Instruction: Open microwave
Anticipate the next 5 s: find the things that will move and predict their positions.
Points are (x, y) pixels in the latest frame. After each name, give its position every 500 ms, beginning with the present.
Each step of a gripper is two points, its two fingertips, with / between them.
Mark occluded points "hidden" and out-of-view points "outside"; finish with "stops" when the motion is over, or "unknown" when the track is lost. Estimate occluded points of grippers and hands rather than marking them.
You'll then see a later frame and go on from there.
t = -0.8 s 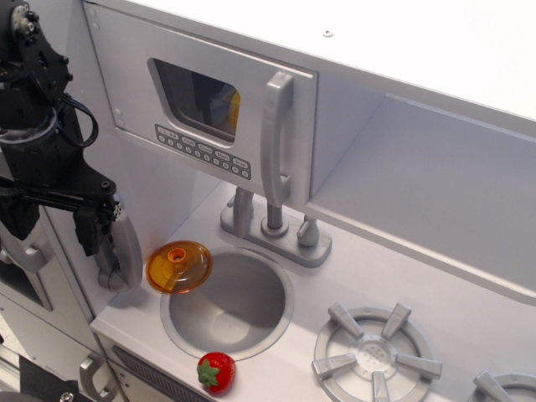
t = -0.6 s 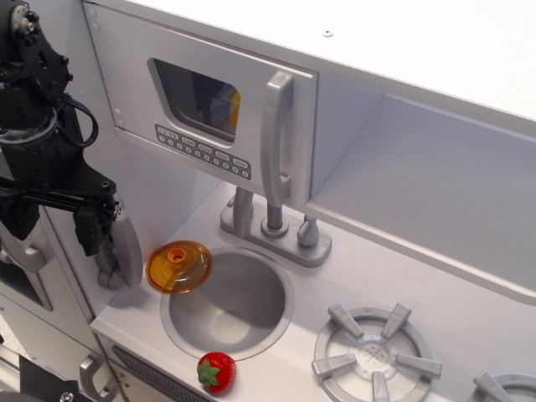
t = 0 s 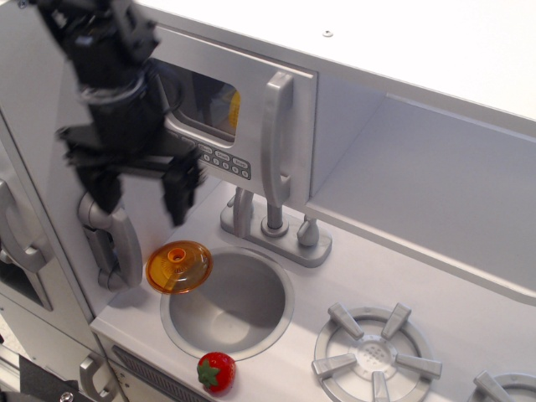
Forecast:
white microwave door: (202, 105) (202, 105) (202, 105) (202, 103) (193, 112) (169, 125) (160, 129) (160, 129) (160, 129) (138, 134) (101, 143)
black robot gripper: (109, 211)/(178, 224) (193, 180)/(265, 191) (222, 151)/(293, 160) (252, 140)/(299, 146) (238, 153)/(269, 160) (164, 177)/(201, 189) (111, 187)/(186, 214) (217, 235)/(303, 265) (259, 192)/(343, 210) (233, 183)/(312, 199) (160, 197)/(232, 217)

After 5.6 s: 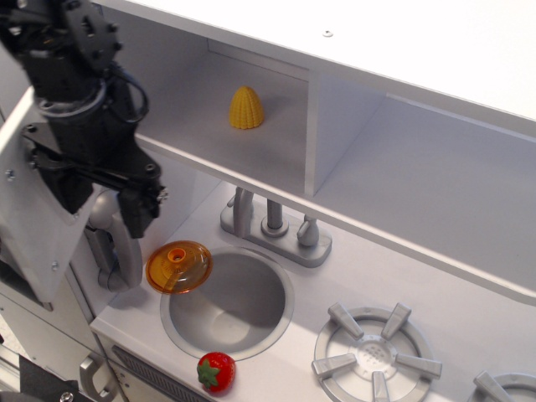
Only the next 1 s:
black robot gripper: (73, 213)/(137, 238) (86, 196)/(152, 218) (94, 186)/(161, 207)

